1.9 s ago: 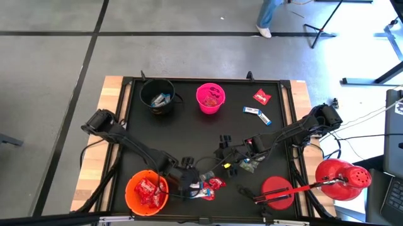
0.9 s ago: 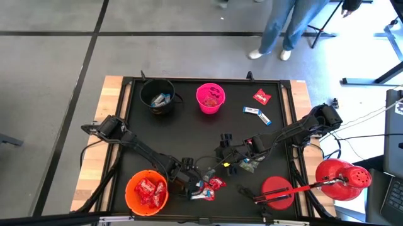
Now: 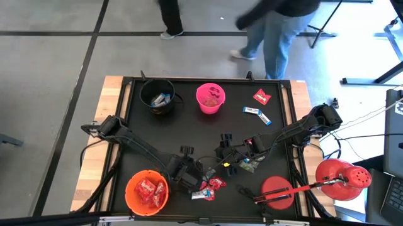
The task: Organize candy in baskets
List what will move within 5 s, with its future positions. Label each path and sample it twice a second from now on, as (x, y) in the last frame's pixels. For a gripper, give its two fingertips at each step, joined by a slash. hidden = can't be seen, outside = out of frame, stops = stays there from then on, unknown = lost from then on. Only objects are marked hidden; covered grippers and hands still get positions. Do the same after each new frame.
blue and white candy bar: hidden (180, 141) (173, 129) (166, 118) (161, 104) (157, 92) (160, 97) stops
left gripper: (198, 174)/(196, 178) (179, 139)/(180, 144) (171, 128)/(173, 132) (163, 117)/(166, 120) (157, 103)/(161, 107) (155, 91)/(158, 94) (157, 91)/(163, 100) (165, 108)/(170, 120) (178, 150)/(176, 164) (190, 184)/(181, 197) (195, 187)/(189, 198)

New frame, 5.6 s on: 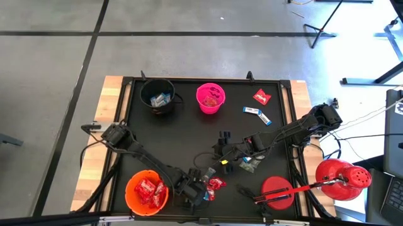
blue and white candy bar: (200, 195) (200, 195) hidden (197, 167) (179, 131) (159, 94) (158, 84) (163, 89) (162, 93) (161, 97) (161, 99)
left gripper: (201, 191)/(198, 198) (200, 192)/(198, 196) (198, 185)/(197, 190) (192, 165)/(191, 170) (173, 130)/(174, 134) (155, 94)/(158, 97) (155, 84)/(158, 87) (161, 93)/(163, 98) (163, 104)/(163, 112) (166, 116)/(164, 125) (171, 130)/(169, 140)
right gripper: (212, 146)/(213, 159) (212, 146)/(213, 159) (212, 146)/(213, 159) (212, 146)/(213, 159) (212, 146)/(213, 159) (212, 146)/(213, 159) (211, 146)/(213, 159) (211, 152)/(213, 164) (212, 161)/(215, 173) (214, 170)/(217, 182) (215, 175)/(217, 184)

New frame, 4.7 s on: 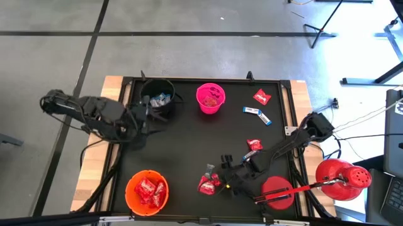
red candy packet: (218, 180) (217, 180) (214, 176) (206, 168) (198, 160) (195, 157) (194, 157) (193, 158) (193, 159) (193, 160) (191, 162)
left gripper: (167, 121)/(164, 131) (174, 136)/(173, 145) (180, 147)/(180, 156) (185, 149)/(185, 158) (191, 151)/(191, 161) (193, 152)/(193, 162) (194, 152)/(194, 162) (195, 153)/(195, 162) (194, 155)/(194, 162) (193, 158)/(193, 163) (191, 160)/(191, 164)
right gripper: (214, 174)/(217, 186) (216, 176)/(218, 183) (214, 175)/(215, 178) (207, 167)/(207, 170) (199, 159)/(200, 163) (196, 156)/(196, 160) (195, 156)/(195, 160) (195, 156)/(195, 160) (195, 157)/(195, 161) (195, 157)/(195, 161) (193, 157)/(194, 166)

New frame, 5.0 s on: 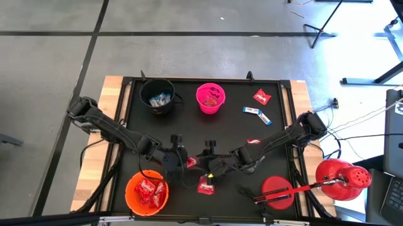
red candy packet: (191, 162) (156, 184) (142, 193) (143, 193) (147, 192) stops
small gray translucent candy packet: hidden (209, 171) (209, 171) (209, 171) (209, 171) (209, 171) (209, 171) (209, 171) (209, 171) (208, 171) (208, 158)
left gripper: (191, 160)/(191, 164) (158, 181)/(156, 184) (143, 190)/(140, 193) (146, 188)/(139, 199) (152, 183)/(144, 196) (159, 171)/(157, 181) (163, 167)/(160, 176) (168, 160)/(166, 168) (170, 158)/(169, 165) (171, 157)/(170, 164) (171, 155)/(171, 162)
right gripper: (193, 157)/(194, 166) (198, 152)/(199, 163) (199, 151)/(200, 163) (200, 152)/(201, 164) (201, 159)/(204, 172) (206, 163)/(207, 175) (207, 163)/(209, 176) (209, 165)/(210, 176) (209, 167)/(210, 174) (208, 169)/(209, 173) (208, 157)/(209, 161)

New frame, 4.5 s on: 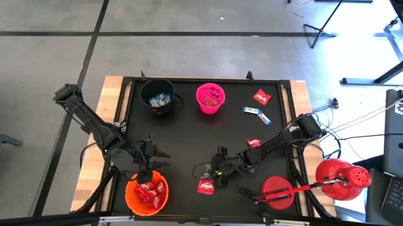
red candy packet: (206, 186) (206, 186) (206, 186) (206, 186) (206, 186) (206, 186) (206, 186) (206, 186) (205, 182) (205, 179) (203, 171)
small gray translucent candy packet: (208, 171) (208, 158) (207, 146) (209, 126) (215, 95) (211, 100) stops
left gripper: (171, 157)/(170, 164) (171, 155)/(171, 162) (171, 154)/(171, 161) (172, 153)/(172, 160) (173, 153)/(173, 161) (173, 153)/(174, 160) (175, 155)/(176, 163) (179, 151)/(179, 159) (179, 151)/(179, 159) (179, 152)/(179, 159) (183, 151)/(183, 158)
right gripper: (208, 169)/(209, 173) (208, 157)/(209, 161) (208, 145)/(209, 148) (211, 125)/(211, 129) (217, 93)/(216, 97) (212, 94)/(210, 105) (211, 136)/(210, 146) (206, 169)/(210, 180) (206, 172)/(208, 180) (205, 176)/(207, 180) (204, 169)/(205, 173)

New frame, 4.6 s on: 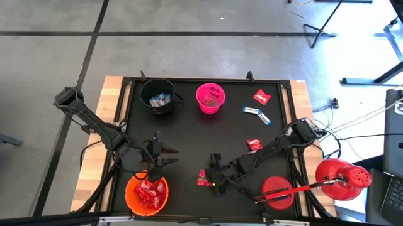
red candy packet: (205, 178) (203, 169) (201, 160) (199, 151) (198, 152) (195, 145) (178, 119) (164, 107) (167, 141) (157, 170) (154, 183)
left gripper: (179, 152)/(179, 159) (184, 150)/(184, 158) (189, 149)/(188, 157) (195, 147)/(193, 155) (196, 150)/(195, 155) (192, 145)/(192, 149) (174, 119)/(175, 123) (160, 106)/(161, 109) (163, 137)/(161, 140) (154, 167)/(151, 170) (153, 180)/(149, 184)
right gripper: (205, 176)/(207, 180) (204, 167)/(205, 171) (203, 158)/(203, 162) (201, 149)/(201, 153) (201, 149)/(201, 153) (203, 145)/(202, 153) (208, 139)/(205, 152) (210, 138)/(206, 152) (210, 138)/(207, 152) (211, 136)/(207, 149) (212, 132)/(206, 145)

